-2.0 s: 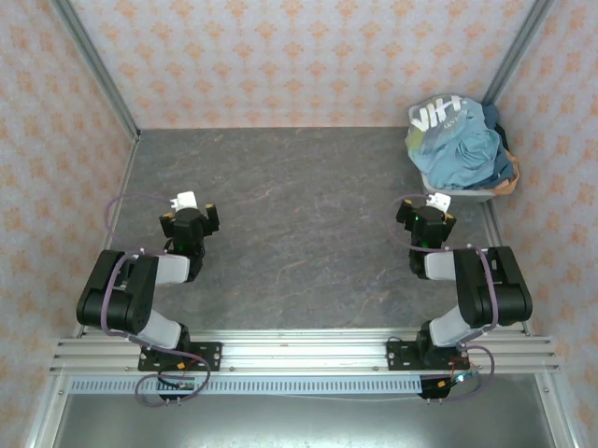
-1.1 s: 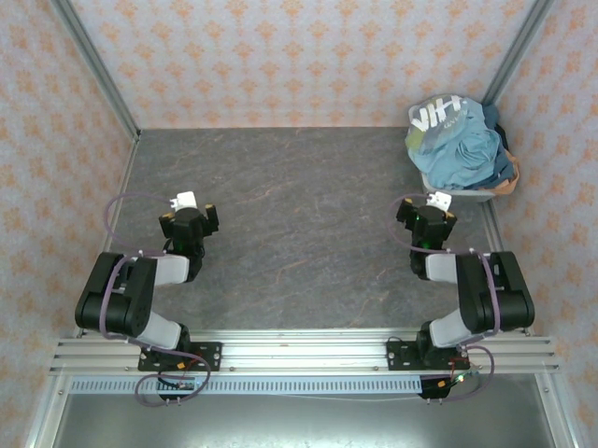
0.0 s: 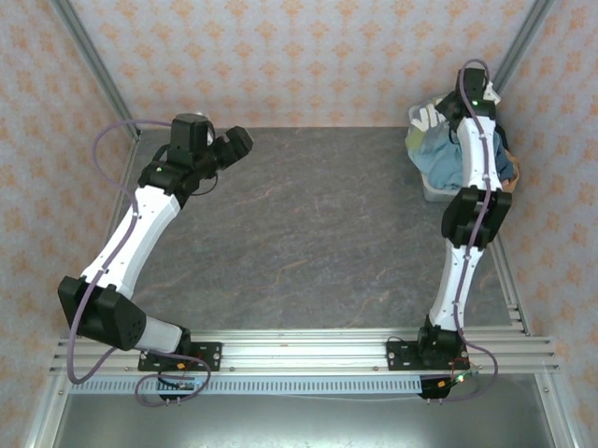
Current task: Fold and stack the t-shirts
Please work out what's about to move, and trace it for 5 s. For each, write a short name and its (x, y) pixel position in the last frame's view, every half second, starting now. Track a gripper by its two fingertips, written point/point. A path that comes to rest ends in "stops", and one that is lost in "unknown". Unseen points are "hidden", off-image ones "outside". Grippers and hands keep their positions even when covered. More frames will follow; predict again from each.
light blue printed t-shirt: (452, 143) (451, 145) (447, 126) (353, 133) (285, 200) (283, 200) (283, 200) (292, 197) (318, 181) (308, 180) (296, 200)
robot's left gripper: (221, 157)/(247, 141) (222, 163)/(246, 149) (223, 164)/(245, 152) (208, 177)/(232, 163) (218, 209)/(245, 201) (286, 220)/(313, 226) (278, 211)/(292, 214) (273, 179)/(273, 179) (231, 148)/(231, 148) (172, 119)/(172, 119) (208, 119)/(222, 111)
robot's right gripper: (443, 111)/(469, 129) (445, 131)/(448, 133) (448, 87)/(448, 87) (330, 97)/(336, 97) (297, 180)/(317, 181) (350, 191)/(367, 198) (348, 198)/(357, 202) (364, 164)/(364, 164) (399, 102)/(399, 102) (467, 73)/(467, 73) (386, 89)/(399, 95)

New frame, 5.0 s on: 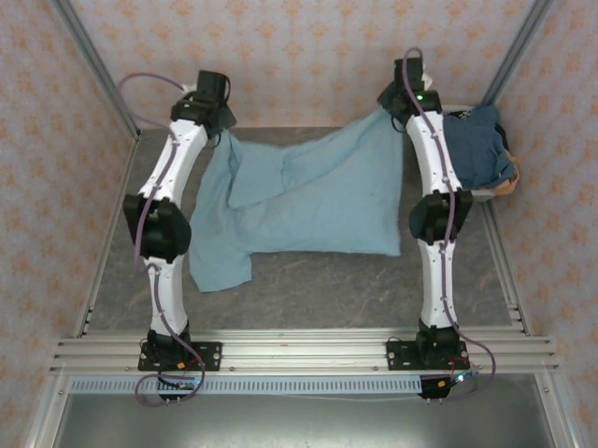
light blue printed t-shirt: (296, 200) (278, 199) stops
robot's left gripper: (210, 127)/(226, 119) (168, 242)/(188, 230) (168, 262)/(185, 249) (183, 257)/(198, 247) (190, 253)/(205, 243) stops
robot's right gripper: (383, 97)/(396, 105) (365, 174)/(382, 181) (353, 231)/(357, 233) (366, 217)/(377, 221) (361, 198)/(371, 202) (357, 192)/(367, 196) (358, 192)/(363, 194) (362, 191)/(362, 191) (364, 184)/(366, 184) (357, 188)/(369, 194) (356, 187)/(369, 193)

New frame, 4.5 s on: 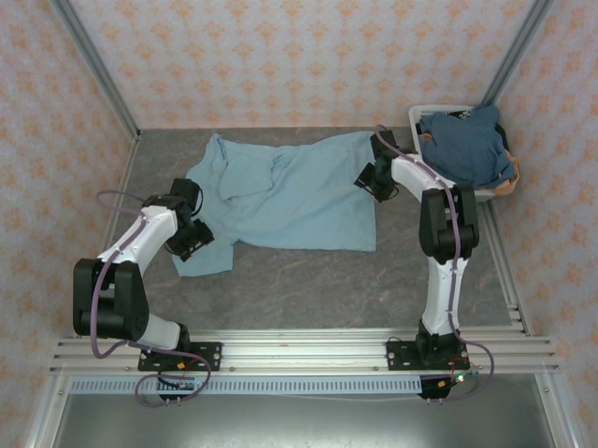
light blue printed t-shirt: (278, 198) (278, 198) (278, 198) (279, 197) (280, 195) (282, 194) (281, 194) (282, 195) (282, 196) (279, 155) (249, 160)
robot's left gripper: (193, 254)/(207, 245) (193, 254)/(207, 245) (195, 253)/(208, 244) (195, 253)/(208, 244) (195, 253)/(208, 244) (185, 262)/(201, 252) (191, 274)/(198, 268) (199, 265)/(199, 265) (200, 260)/(200, 260) (180, 160)/(180, 160) (98, 109)/(98, 109)
robot's right gripper: (356, 188)/(369, 194) (356, 187)/(369, 193) (355, 187)/(362, 190) (362, 188)/(362, 188) (372, 172)/(372, 172) (372, 181)/(384, 187) (369, 218)/(384, 227) (362, 233)/(374, 246) (369, 245)/(369, 245) (373, 127)/(373, 127) (417, 96)/(417, 96)

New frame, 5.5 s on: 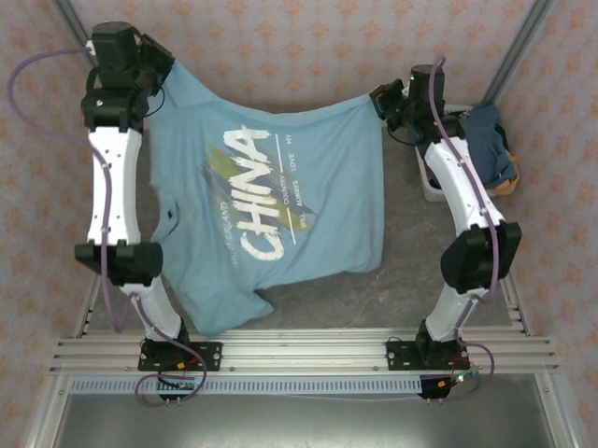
light blue printed t-shirt: (257, 198) (297, 63) (300, 124) (303, 185) (307, 211) (305, 216) (296, 220) (297, 215) (287, 205) (274, 206) (284, 210)
robot's left gripper: (163, 53)/(163, 53) (135, 7)/(136, 7) (220, 228)/(220, 228) (221, 279)/(221, 279) (229, 289)/(229, 289) (210, 298)/(210, 298) (202, 304)/(202, 304) (229, 242)/(229, 242) (221, 233)/(221, 233) (201, 248)/(201, 248) (227, 255)/(227, 255)
robot's right gripper: (369, 94)/(369, 94) (436, 32)/(436, 32) (405, 197)/(405, 197) (410, 258)/(410, 258) (419, 279)/(419, 279) (411, 281)/(411, 281) (399, 283)/(399, 283) (399, 265)/(399, 265) (368, 238)/(368, 238) (346, 219)/(346, 219) (393, 243)/(393, 243)

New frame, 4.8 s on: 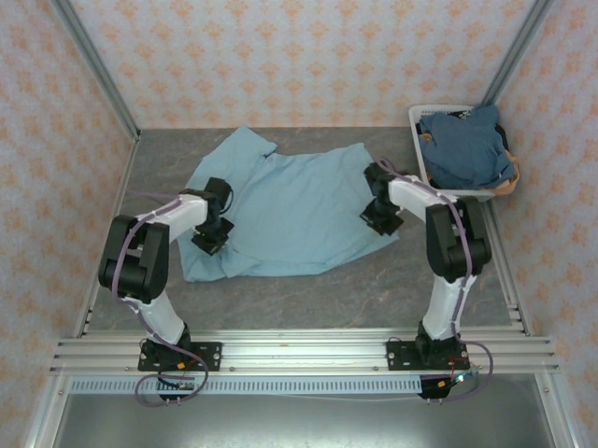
light blue printed t-shirt: (282, 209) (287, 211) (289, 222) (290, 227) (295, 222) (298, 215) (297, 208) (297, 205) stops
robot's left gripper: (219, 247)/(219, 247) (220, 268)/(220, 268) (217, 303)/(217, 303) (217, 317)/(217, 317) (231, 269)/(231, 269) (225, 236)/(226, 236) (222, 218)/(222, 218) (219, 207)/(219, 207) (218, 202)/(218, 202) (217, 202)/(217, 202) (188, 219)/(209, 217)
robot's right gripper: (373, 232)/(373, 232) (400, 266)/(400, 266) (410, 272)/(410, 272) (413, 285)/(413, 285) (412, 281)/(412, 281) (407, 266)/(407, 266) (408, 248)/(408, 248) (407, 237)/(407, 237) (406, 230)/(406, 230) (402, 227)/(402, 227) (395, 211)/(409, 218)

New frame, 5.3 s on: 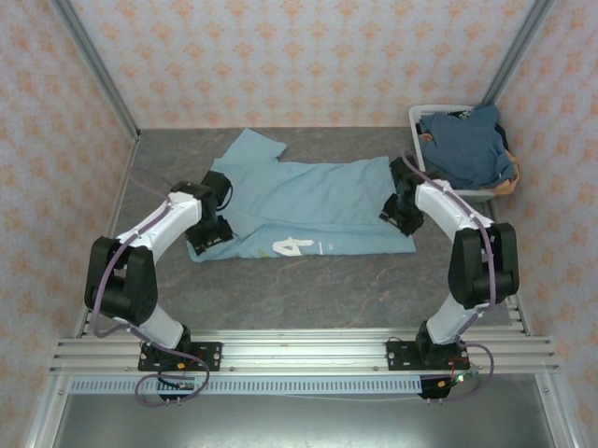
robot's left gripper: (207, 250)/(223, 243) (241, 246)/(251, 236) (245, 235)/(251, 229) (250, 215)/(250, 215) (267, 205)/(267, 205) (274, 200)/(274, 200) (240, 204)/(261, 199) (234, 209)/(246, 191) (239, 190)/(245, 182) (228, 192)/(241, 180) (233, 202)/(246, 188)
robot's right gripper: (384, 223)/(397, 229) (373, 228)/(385, 235) (372, 230)/(384, 236) (373, 230)/(383, 235) (372, 226)/(382, 231) (373, 226)/(382, 231) (371, 226)/(380, 232) (361, 227)/(372, 233) stops

